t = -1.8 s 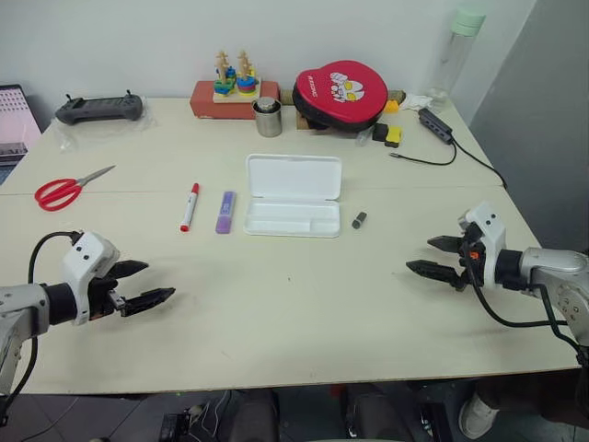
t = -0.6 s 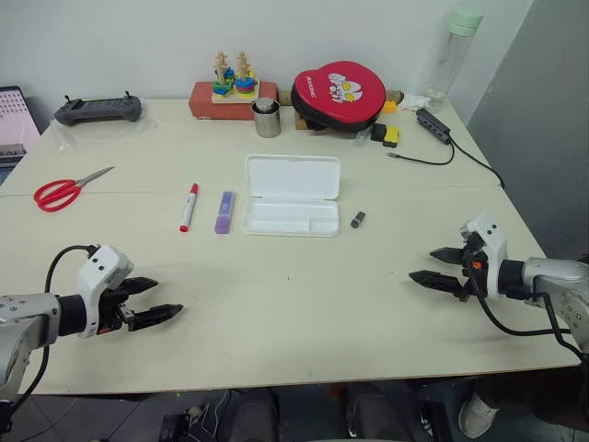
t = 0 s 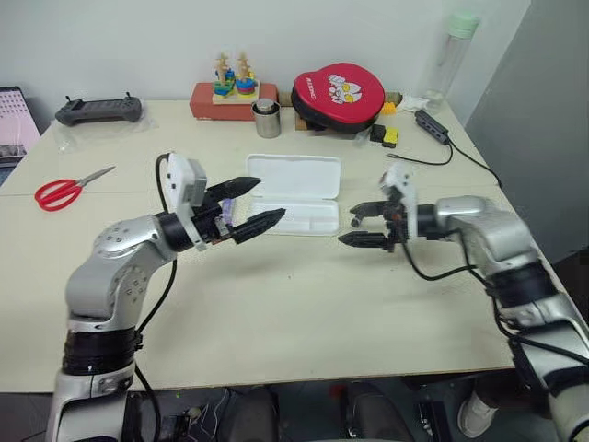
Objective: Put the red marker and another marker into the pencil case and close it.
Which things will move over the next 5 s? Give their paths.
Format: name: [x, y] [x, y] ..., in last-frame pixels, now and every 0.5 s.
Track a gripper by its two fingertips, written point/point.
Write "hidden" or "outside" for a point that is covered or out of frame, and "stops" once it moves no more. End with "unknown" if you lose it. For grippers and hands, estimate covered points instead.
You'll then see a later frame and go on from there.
white plastic pencil case: [293, 195] [293, 195] [296, 194] [295, 201] [283, 230] [283, 232] [283, 235] [283, 235] [288, 235] [285, 235] [282, 235]
red and white marker: hidden hidden hidden hidden [190, 207] [192, 206] [193, 205] [186, 205] [222, 130] [271, 182] [286, 250]
left gripper: [261, 180]/[286, 211] [258, 182]/[284, 211] [254, 182]/[280, 210] [237, 185]/[265, 212] [212, 201]/[243, 226] [197, 209]/[231, 223] [182, 216]/[220, 220] [180, 213]/[198, 215] [212, 145]/[223, 151] [262, 186]/[267, 196] [279, 243]/[280, 253]
right gripper: [349, 211]/[338, 239] [326, 221]/[318, 247] [313, 228]/[307, 245] [311, 238]/[308, 244] [307, 253]/[304, 262] [303, 194]/[289, 215] [298, 134]/[274, 169] [308, 128]/[283, 165] [333, 127]/[311, 167] [367, 143]/[346, 186] [378, 164]/[357, 207]

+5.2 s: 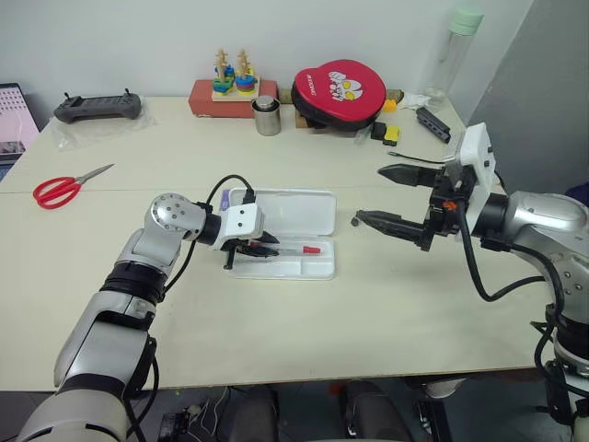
purple highlighter: [225, 211] [225, 211] [225, 211] [225, 210] [225, 210] [224, 209] [222, 208] [215, 204] [277, 238] [271, 249] [265, 265]
left gripper: [280, 242]/[280, 253] [312, 183]/[323, 218] [277, 193]/[293, 216] [243, 202]/[263, 213] [215, 210]/[237, 211] [214, 211]/[233, 214] [213, 213]/[229, 216] [207, 211]/[222, 215] [270, 234]/[274, 250] [261, 243]/[265, 261] [257, 255]/[257, 273]
right gripper: [377, 171]/[355, 214] [405, 175]/[371, 193] [376, 151]/[342, 175] [348, 127]/[313, 157] [325, 108]/[290, 144] [324, 112]/[290, 147] [323, 116]/[290, 151] [323, 124]/[293, 160] [343, 129]/[316, 170] [346, 133]/[318, 174] [348, 137]/[318, 179]

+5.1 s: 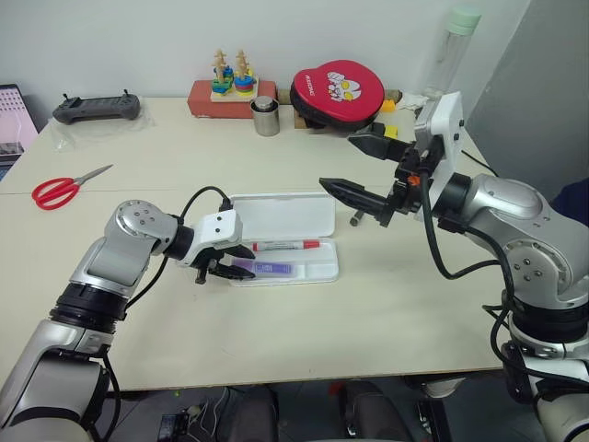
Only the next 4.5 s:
white plastic pencil case: [283, 239] [283, 239] [283, 239] [283, 239] [283, 239] [283, 239] [283, 239] [283, 239] [282, 242] [277, 253]
small dark gray eraser: [358, 218] [358, 218] [358, 218] [359, 218] [362, 217] [346, 232] [321, 266] [322, 269] stops
left gripper: [256, 258]/[256, 275] [283, 223]/[291, 261] [316, 175]/[338, 209] [317, 164]/[342, 198] [307, 170]/[330, 206] [281, 207]/[291, 248] [271, 220]/[279, 261] [261, 206]/[276, 241] [228, 187]/[255, 214] [225, 201]/[250, 231]
right gripper: [348, 138]/[318, 180] [363, 170]/[333, 199] [376, 213]/[351, 219] [369, 215]/[350, 212] [366, 216]/[358, 216] [348, 228]/[344, 237] [322, 257]/[316, 269] [317, 223]/[305, 245] [313, 172]/[308, 178] [301, 207]/[296, 215]

